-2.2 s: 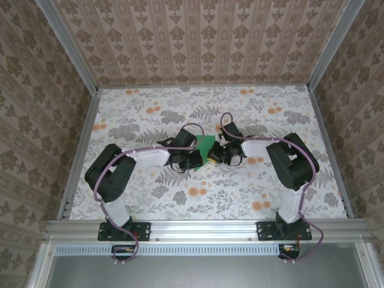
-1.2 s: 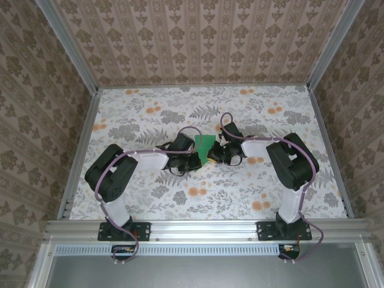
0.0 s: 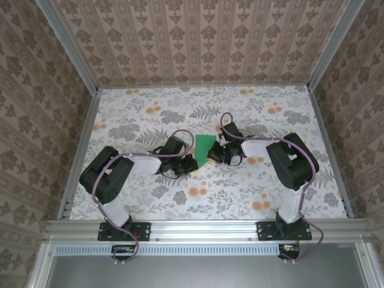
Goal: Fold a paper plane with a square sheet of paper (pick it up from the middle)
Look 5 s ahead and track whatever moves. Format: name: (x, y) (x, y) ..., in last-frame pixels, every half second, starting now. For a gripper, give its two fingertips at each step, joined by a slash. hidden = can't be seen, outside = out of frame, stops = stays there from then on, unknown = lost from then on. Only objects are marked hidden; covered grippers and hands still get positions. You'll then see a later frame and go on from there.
robot's left gripper: (196, 169)/(197, 168) (199, 166)/(200, 165) (196, 168)/(196, 168) (196, 168)/(196, 168) (196, 168)/(196, 168) (196, 168)/(196, 167) (195, 158)/(200, 156) (193, 159)/(196, 158) (192, 159)/(195, 158) (188, 158)/(194, 156) (194, 157)/(206, 159)
robot's right gripper: (209, 158)/(209, 159) (209, 158)/(209, 159) (208, 158)/(209, 158) (202, 160)/(203, 160) (202, 162)/(202, 162) (218, 149)/(219, 149) (217, 150)/(222, 153) (212, 154)/(216, 157) (210, 154)/(213, 156) (209, 152)/(209, 152) (214, 154)/(214, 154)

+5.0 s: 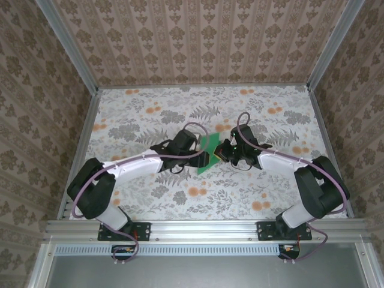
green folded paper: (209, 152) (217, 153) (220, 153) (222, 155) (223, 157) (220, 155) (219, 156) stops
robot's left gripper: (194, 157)/(206, 159) (200, 157)/(210, 163) (206, 158)/(214, 165) (209, 161)/(210, 163) (210, 166)/(210, 166) (209, 165)/(209, 165) (209, 165)/(210, 165) (209, 166)/(210, 166) (209, 162)/(212, 163) stops
robot's right gripper: (214, 153)/(214, 153) (219, 155)/(219, 155) (220, 153)/(220, 153) (220, 152)/(221, 153) (219, 148)/(226, 154) (220, 156)/(226, 160) (217, 153)/(223, 157) (216, 155)/(222, 159) (213, 154)/(222, 158) stops

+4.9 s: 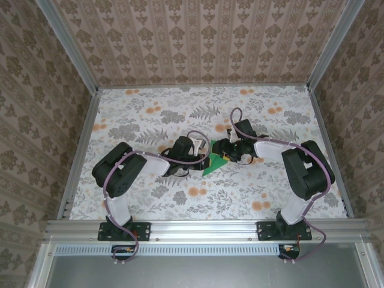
robot's left gripper: (209, 162)/(210, 162) (208, 162)/(211, 162) (201, 157)/(206, 157) (207, 162)/(209, 161) (207, 163)/(208, 163) (206, 163)/(207, 163) (201, 161)/(206, 160) (206, 164)/(211, 163) (210, 161)/(211, 161) stops

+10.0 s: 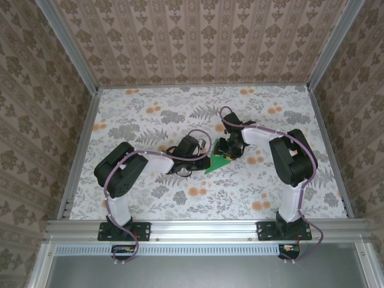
robot's right gripper: (218, 156)/(226, 159) (218, 157)/(227, 159) (218, 157)/(227, 159) (218, 157)/(226, 159) (222, 152)/(230, 155) (217, 154)/(219, 155) (216, 159)/(216, 159) (217, 157)/(218, 157) (223, 153)/(223, 154) (216, 151)/(217, 152) (218, 154)/(219, 154)

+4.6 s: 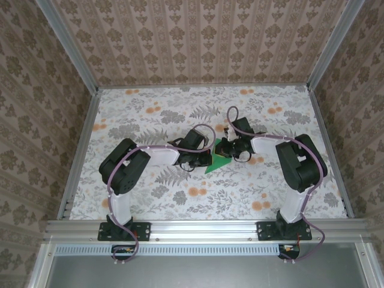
robot's right gripper: (215, 153)/(216, 153) (220, 152)/(221, 152) (232, 140)/(232, 141) (227, 139)/(228, 139) (218, 156)/(218, 156) stops

